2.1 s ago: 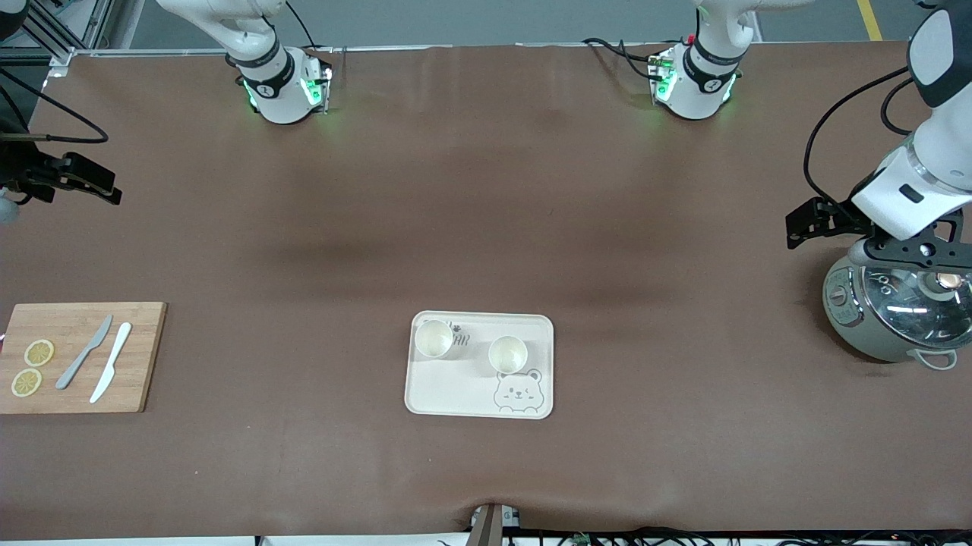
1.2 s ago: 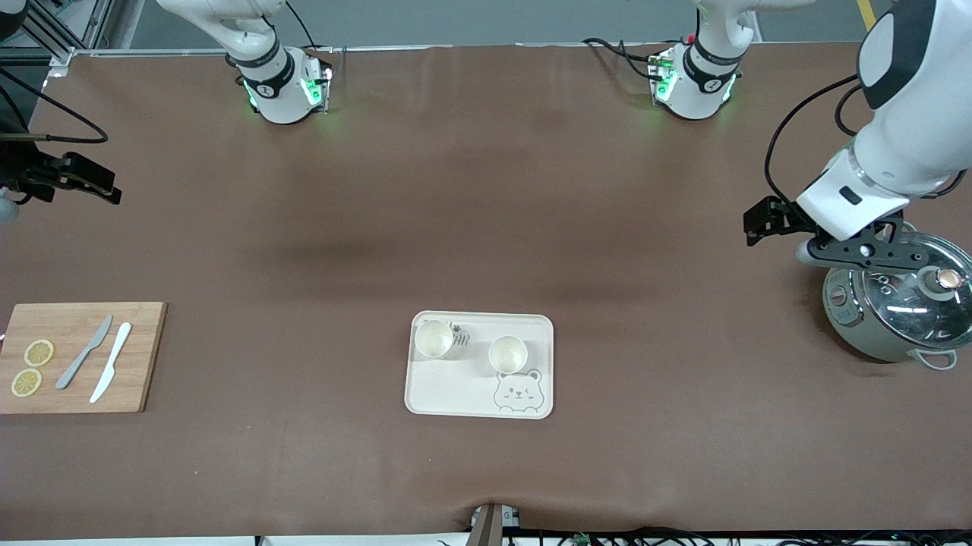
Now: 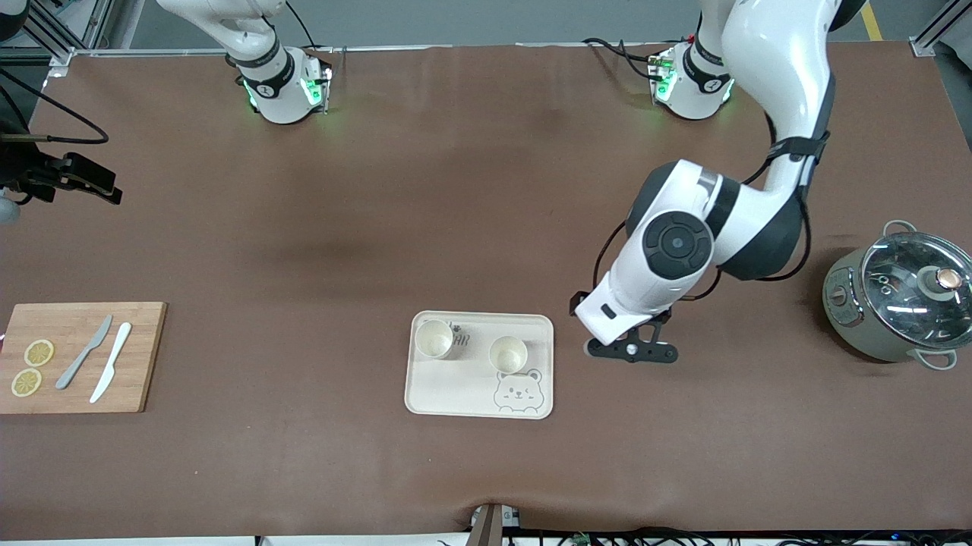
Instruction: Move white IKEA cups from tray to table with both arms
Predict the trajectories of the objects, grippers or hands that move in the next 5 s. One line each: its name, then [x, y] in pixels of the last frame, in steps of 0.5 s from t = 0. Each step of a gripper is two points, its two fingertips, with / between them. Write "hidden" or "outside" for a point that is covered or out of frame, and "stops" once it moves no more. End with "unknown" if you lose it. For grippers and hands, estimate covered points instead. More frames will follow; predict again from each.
white cup: [509, 355] [509, 355] [509, 355] [509, 355] [509, 355] [509, 355] [509, 355] [509, 356] [519, 358] [560, 348] [614, 322]
robot's left gripper: [585, 316]/[636, 320] [550, 337]/[597, 341] [520, 339]/[564, 344] [507, 344]/[550, 349] [507, 352]/[549, 356] [508, 359]/[550, 363] [507, 359]/[539, 361] [521, 363]/[523, 363] [528, 369]/[529, 369] [570, 354]/[572, 354] [641, 322]/[643, 323]
robot's right gripper: [57, 197]/[119, 199] [57, 197]/[119, 199] [58, 197]/[119, 199] [58, 197]/[120, 199] [58, 197]/[119, 199] [59, 199]/[120, 201] [64, 197]/[125, 199] [72, 204]/[131, 205] [83, 218]/[140, 220] [107, 239]/[161, 241] [178, 261]/[225, 273]

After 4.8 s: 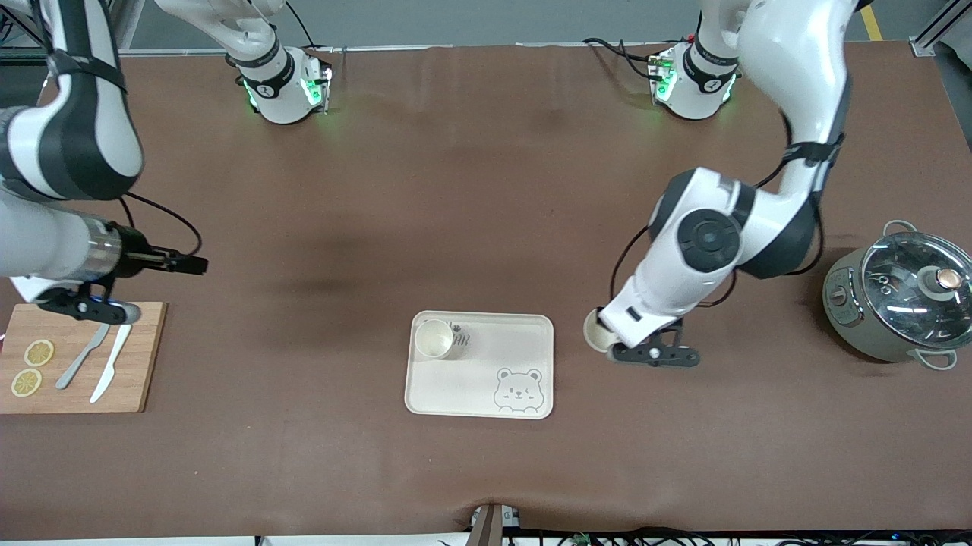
white cup: [603, 329] [633, 310] [664, 291] [686, 275] stops
robot's left gripper: [619, 334]/[620, 334] [658, 312]/[660, 312] [697, 297]/[699, 298] [699, 281]/[701, 282] [701, 278]/[703, 278] [702, 281]/[704, 281] [699, 283]/[701, 284] [699, 284]/[700, 284] [689, 282]/[712, 288] [684, 280]/[724, 290] [688, 288]/[728, 298]
robot's right gripper: [155, 255]/[204, 265] [208, 265]/[252, 282] [264, 277]/[303, 301] [295, 283]/[331, 310] [340, 282]/[371, 312] [370, 289]/[397, 323] [390, 298]/[413, 334] [405, 303]/[426, 338] [419, 309]/[432, 332] [426, 316]/[432, 325] [428, 320]/[430, 322]

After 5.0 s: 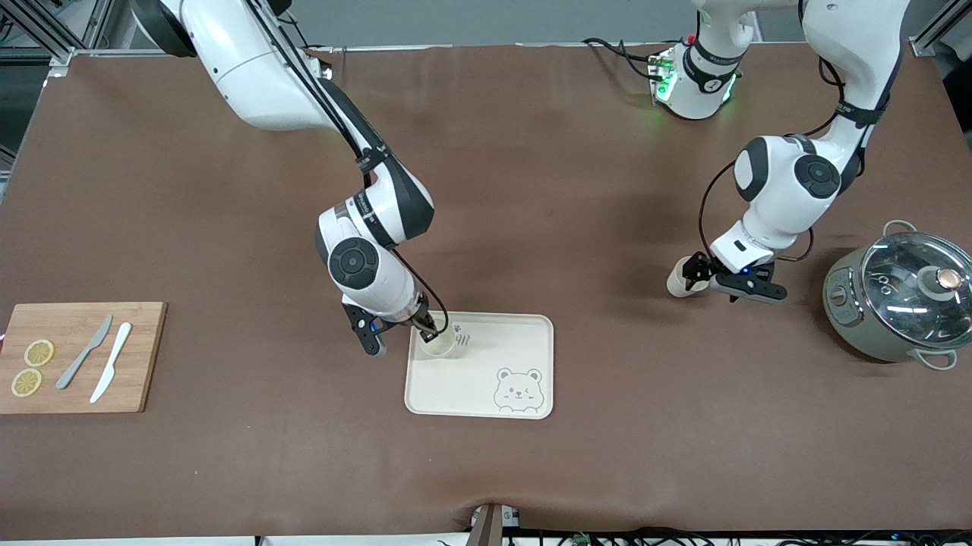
white cup: [434, 338] [434, 341] [411, 344] [376, 336] [341, 327] [301, 316] [256, 309] [220, 303] stops
robot's left gripper: [688, 288]/[729, 298] [696, 287]/[739, 298] [707, 270]/[752, 281] [728, 237]/[777, 248] [741, 227]/[794, 237] [754, 229]/[809, 237] [760, 228]/[817, 235] [756, 224]/[814, 233] [755, 222]/[813, 230] [749, 220]/[806, 226] [746, 219]/[803, 225]
robot's right gripper: [428, 320]/[430, 323] [427, 327]/[428, 327] [406, 328]/[406, 329] [379, 323]/[379, 323] [321, 316]/[321, 317] [280, 304]/[281, 304] [224, 303]/[225, 303] [189, 299]/[189, 299] stops

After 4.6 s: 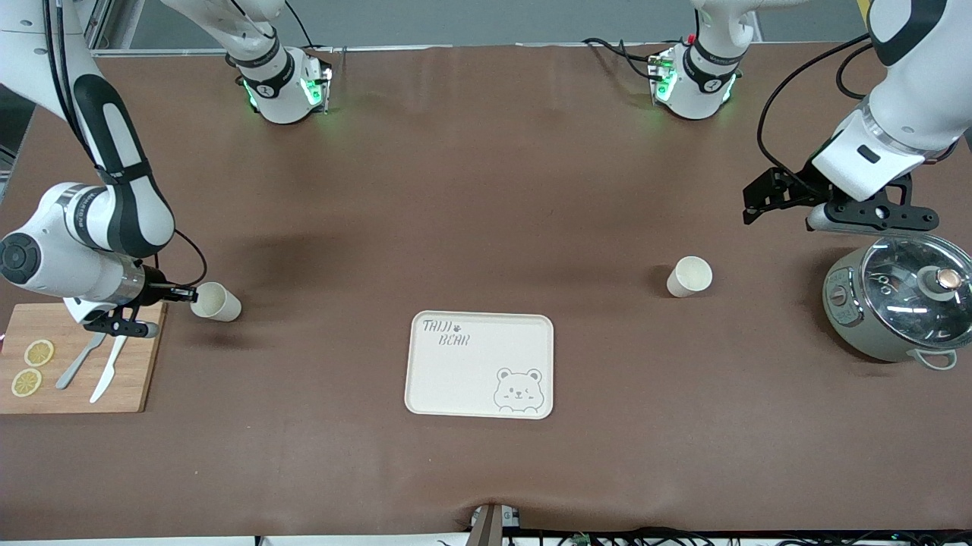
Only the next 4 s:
robot's left gripper: [747, 220]/[804, 226] [746, 219]/[804, 225] [747, 217]/[806, 223] [746, 220]/[804, 226] [751, 222]/[809, 227] [759, 223]/[817, 227] [765, 215]/[824, 221] stops
robot's right gripper: [193, 297]/[193, 297] [189, 294]/[200, 295] [165, 292]/[203, 296] [175, 307]/[218, 307] [126, 297]/[177, 294] [99, 285]/[154, 281] [69, 250]/[128, 246] [66, 220]/[126, 216] [58, 201]/[119, 197]

